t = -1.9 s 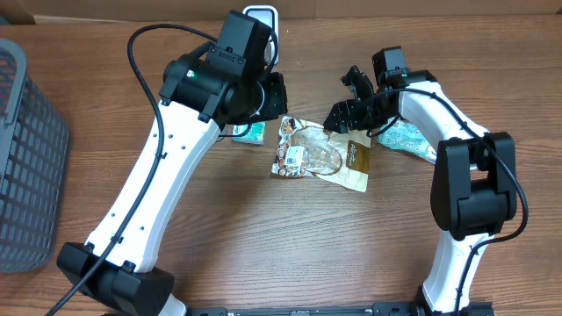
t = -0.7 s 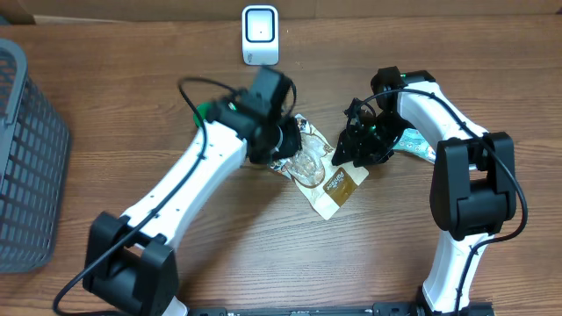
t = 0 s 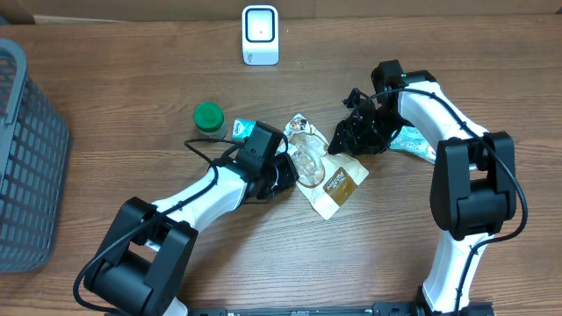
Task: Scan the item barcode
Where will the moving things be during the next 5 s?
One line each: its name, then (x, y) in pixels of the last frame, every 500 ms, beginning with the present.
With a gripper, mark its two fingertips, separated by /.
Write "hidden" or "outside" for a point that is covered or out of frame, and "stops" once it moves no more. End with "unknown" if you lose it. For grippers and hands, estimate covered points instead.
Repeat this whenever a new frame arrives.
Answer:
beige and brown snack pouch: (320, 166) (325, 164) (325, 168) (322, 172) (334, 166) (342, 158) (344, 157) (346, 156) (348, 155) (331, 155) (321, 123)
robot's left gripper: (293, 177)/(293, 177) (300, 176)/(300, 176) (301, 177)/(301, 177) (301, 178)/(301, 178) (294, 161)/(294, 161) (160, 134)/(205, 128) (70, 166)/(134, 145) (66, 152)/(132, 137) (82, 147)/(144, 132) (42, 157)/(93, 126) (46, 154)/(94, 123)
robot's right gripper: (332, 151)/(351, 152) (330, 151)/(348, 150) (329, 165)/(342, 165) (326, 171)/(326, 171) (347, 158)/(347, 158) (350, 154)/(350, 154) (350, 155)/(350, 155) (350, 157)/(350, 157) (355, 152)/(355, 152) (335, 153)/(335, 153) (334, 127)/(334, 127)

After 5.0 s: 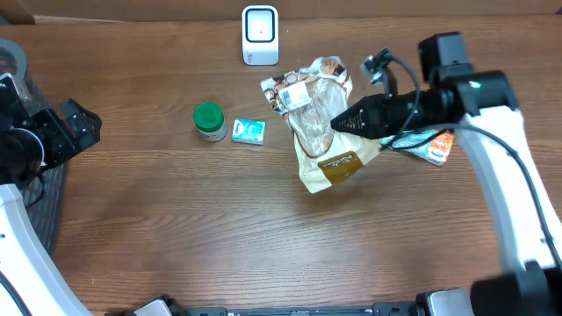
beige and brown snack pouch: (321, 123) (326, 126) (313, 78) (299, 30) (288, 9) (286, 11) (286, 11) (279, 26) (363, 170) (389, 226) (393, 240)
robot's right gripper: (333, 128)/(333, 128) (344, 137)/(344, 137) (305, 82)/(305, 82) outside (287, 8)/(287, 8) (287, 17)/(287, 17) (290, 6)/(290, 6) (281, 25)/(281, 24) (427, 63)/(427, 63) (436, 89)/(440, 90) (376, 143)/(391, 146)

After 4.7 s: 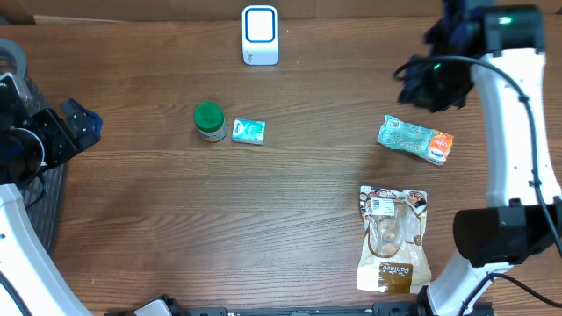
beige and brown snack pouch: (393, 240) (393, 240) (397, 231) (406, 210) (415, 189) (425, 189) stops
small teal tissue pack: (249, 132) (249, 132) (249, 132) (249, 132) (249, 132) (249, 132) (249, 132) (249, 132) (252, 138) (258, 151) (278, 173)
teal and orange packet: (415, 140) (415, 140) (416, 139) (418, 134) (419, 129) stops
robot's right gripper: (403, 104)/(412, 107) (372, 179)/(388, 181) (379, 228)/(395, 232) (374, 213)/(391, 219) (397, 164)/(415, 172) (396, 131)/(426, 139) (302, 100)/(324, 105) (262, 120)/(277, 125) (258, 136)/(263, 137) (274, 152)/(274, 152) (288, 166)/(289, 164)

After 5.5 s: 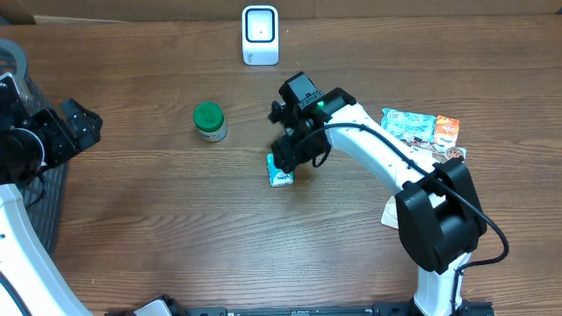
small teal tissue pack: (280, 169) (281, 169) (279, 141) (277, 97) (283, 86) hidden hidden (260, 17) (258, 18) (248, 21) (246, 7)
robot's right gripper: (279, 165)/(299, 153) (283, 176)/(295, 177) (284, 176)/(284, 176) (292, 113)/(292, 113) (293, 104)/(293, 104) (291, 142)/(291, 142) outside (277, 11)/(277, 11) (271, 25)/(271, 25) (263, 26)/(263, 26) (261, 14)/(261, 13)

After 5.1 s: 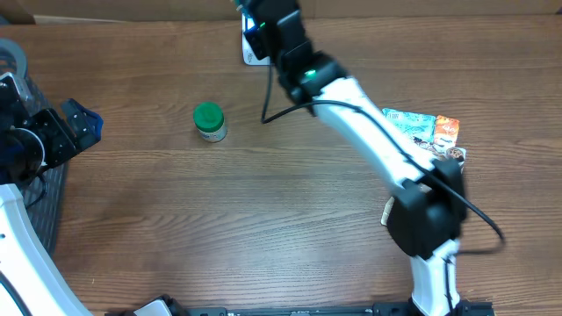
small teal tissue pack: (246, 4) (371, 92) (411, 127) (419, 131) stops
green-lidded jar: (210, 121) (210, 121) (210, 121) (210, 121) (210, 121) (208, 121) (207, 122) (205, 122) (210, 121) (229, 134) (251, 148)
robot's right gripper: (267, 14)/(267, 14) (376, 95)/(376, 95) (419, 125)/(432, 134) (375, 110)/(391, 122) (234, 108)/(269, 100) (201, 117)/(236, 96) (190, 133)/(221, 108) (197, 129)/(228, 108) (204, 127)/(226, 112) (226, 143)/(246, 128) (245, 157)/(260, 138)

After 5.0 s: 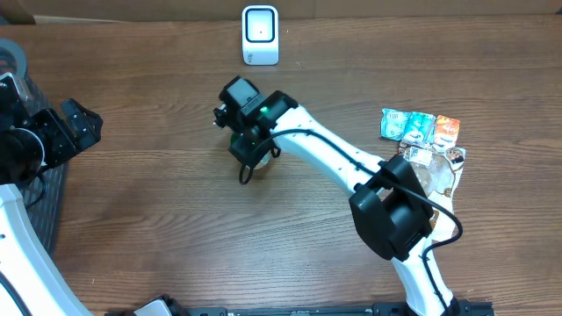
green-lidded jar: (251, 148) (263, 149) (262, 150) (261, 151) (261, 153) (253, 159) (248, 161) (249, 160) (251, 159) (256, 161) (254, 173)
robot's right gripper: (245, 157)/(260, 138) (254, 161)/(275, 135) (242, 141)/(282, 136) (247, 146)/(276, 147) (252, 151)/(278, 152) (245, 164)/(271, 148) (236, 171)/(264, 144) (230, 159)/(270, 156) (242, 159)/(269, 158) (249, 163)/(271, 157) (256, 193)/(264, 171)

